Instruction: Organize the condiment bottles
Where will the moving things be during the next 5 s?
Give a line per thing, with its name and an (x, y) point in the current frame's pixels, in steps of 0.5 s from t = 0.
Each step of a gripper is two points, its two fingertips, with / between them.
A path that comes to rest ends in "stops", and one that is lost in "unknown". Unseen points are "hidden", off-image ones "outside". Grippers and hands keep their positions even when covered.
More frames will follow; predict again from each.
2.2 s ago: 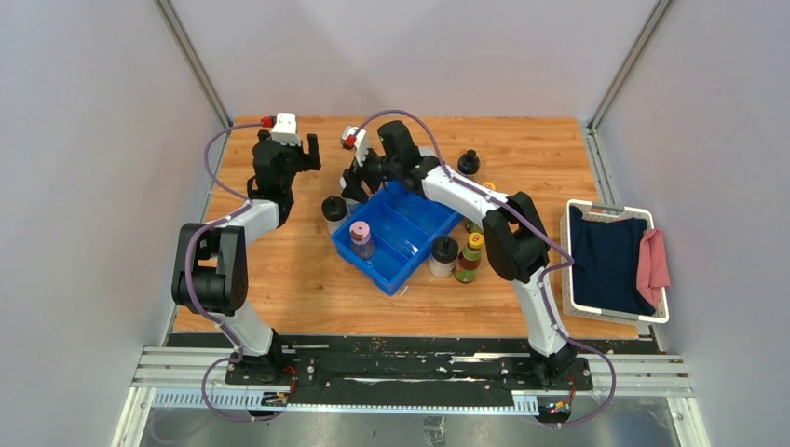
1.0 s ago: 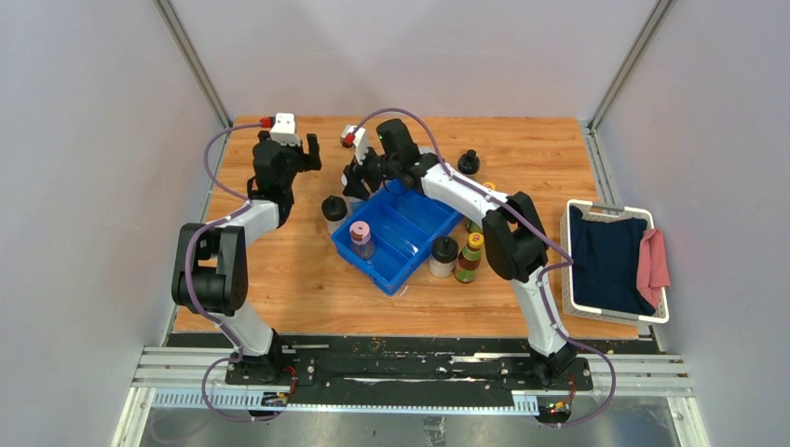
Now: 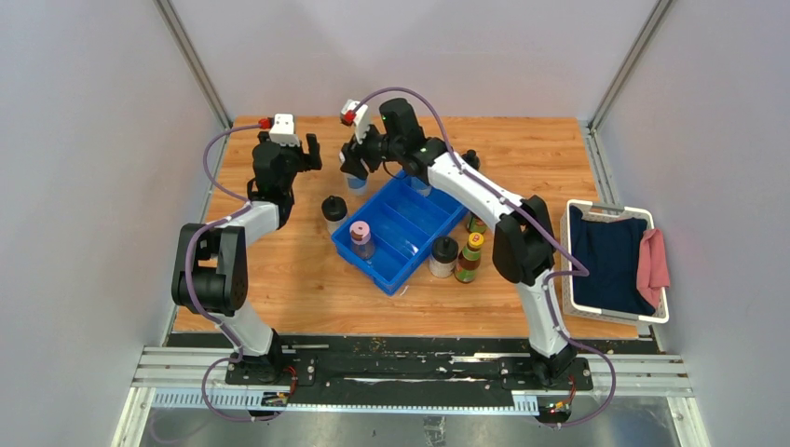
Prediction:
silver-lidded jar with blue label: (354, 173) (364, 155) (393, 155) (432, 169) (444, 172) (446, 174) (447, 181) (448, 185) stops
robot's right gripper: (342, 168)/(352, 150) (349, 148)/(361, 129) (379, 149)/(394, 130) (420, 155)/(438, 140) (432, 158)/(451, 145) (435, 158)/(454, 147) (436, 168)/(454, 157) (437, 172)/(455, 162) (436, 179)/(453, 169) stops

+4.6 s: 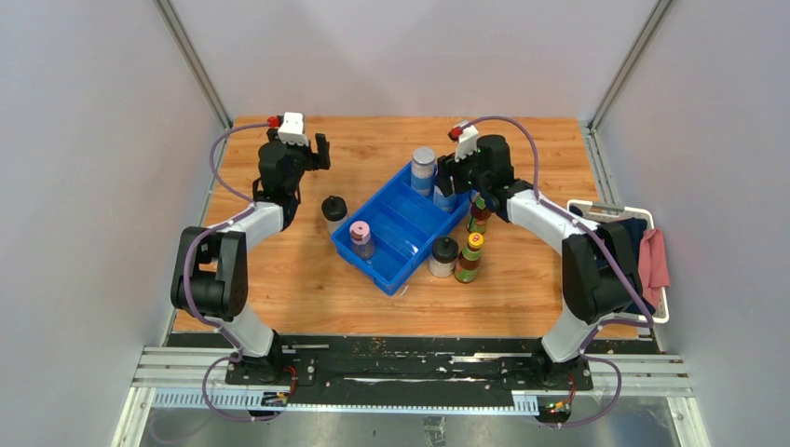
robot's right gripper: (435, 179)/(452, 170) (438, 179)/(455, 170) (438, 179)/(455, 170) (434, 180)/(455, 168) (429, 165)/(452, 153) (431, 149)/(455, 136) (448, 131)/(475, 124) (459, 143)/(483, 141) (463, 149)/(485, 149) (464, 153)/(482, 152) (464, 156)/(479, 156)

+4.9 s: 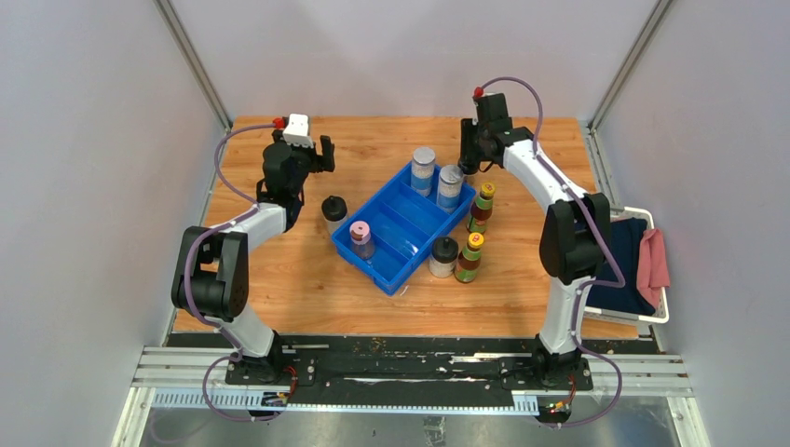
glass shaker with black knob lid: (468, 167) (468, 167) (468, 167) (468, 167) (468, 167) (468, 167) (468, 165) (468, 162) (469, 154) (470, 147) (472, 140)
robot's right gripper: (464, 155)/(479, 155) (464, 156)/(476, 156) (465, 157)/(474, 157) (466, 157)/(474, 157) (466, 156)/(474, 156) (466, 156)/(475, 156) (467, 154)/(475, 153) (467, 148)/(475, 148) (471, 138)/(479, 137) (474, 129)/(482, 129) (477, 122)/(486, 121)

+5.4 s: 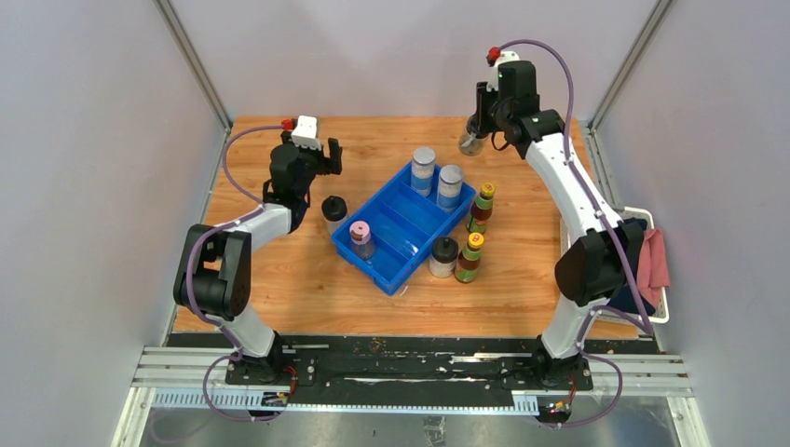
glass shaker with black knob lid: (473, 136) (467, 131) (452, 136) (430, 149) (417, 171) (402, 199) (392, 222) (385, 236) (382, 241) (380, 244) (379, 247)
robot's right gripper: (477, 117)/(486, 116) (472, 111)/(482, 110) (454, 115)/(463, 113) (431, 131)/(441, 127) (412, 153)/(422, 149) (394, 182)/(403, 176) (382, 210)/(390, 203) (374, 224)/(382, 216) (371, 231)/(379, 223) stops

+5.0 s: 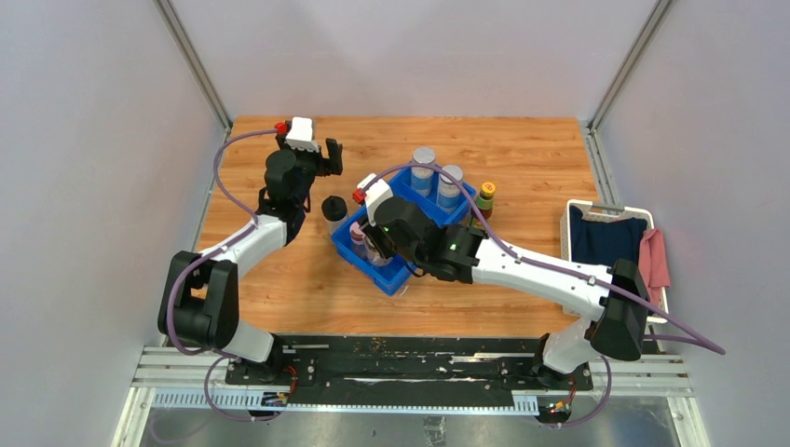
robot's left gripper: (310, 140)/(341, 144) (311, 141)/(342, 145) (314, 145)/(344, 149) (315, 148)/(345, 152) (315, 148)/(345, 152) (316, 149)/(346, 153) (315, 150)/(346, 153) (312, 140)/(344, 142) (291, 110)/(322, 106) (300, 95)/(330, 93) (302, 101)/(331, 104)
robot's right gripper: (371, 233)/(379, 226) (376, 234)/(384, 227) (377, 235)/(384, 228) (376, 241)/(383, 235) (376, 247)/(384, 241) (378, 251)/(385, 245) (372, 255)/(391, 239) (366, 246)/(386, 228) (358, 206)/(377, 187) (353, 202)/(368, 182) (346, 211)/(357, 189)

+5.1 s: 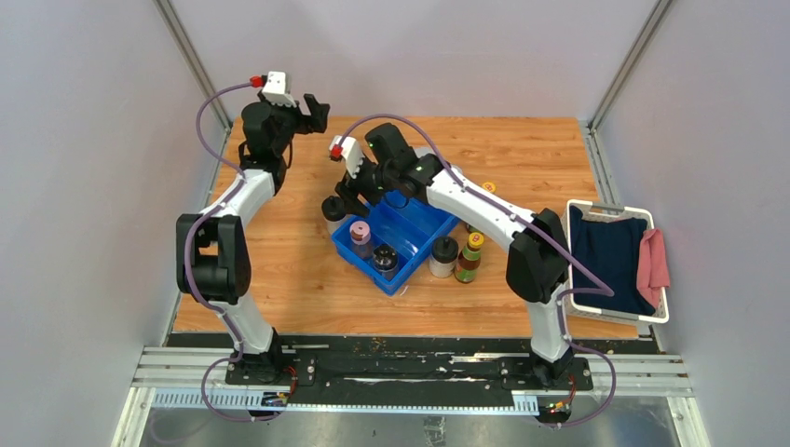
black-lidded jar of pale seasoning: (334, 214) (334, 214) (334, 214) (334, 214) (334, 214) (334, 214) (334, 214) (334, 214) (334, 206) (333, 198) (337, 184)
robot's right gripper: (344, 211)/(354, 189) (337, 213)/(346, 190) (332, 215)/(340, 193) (326, 219)/(333, 196) (324, 218)/(331, 196) (325, 221)/(332, 199) (325, 219)/(331, 201) (325, 219)/(331, 200) (326, 214)/(332, 196) (322, 199)/(329, 179) (326, 184)/(335, 162)

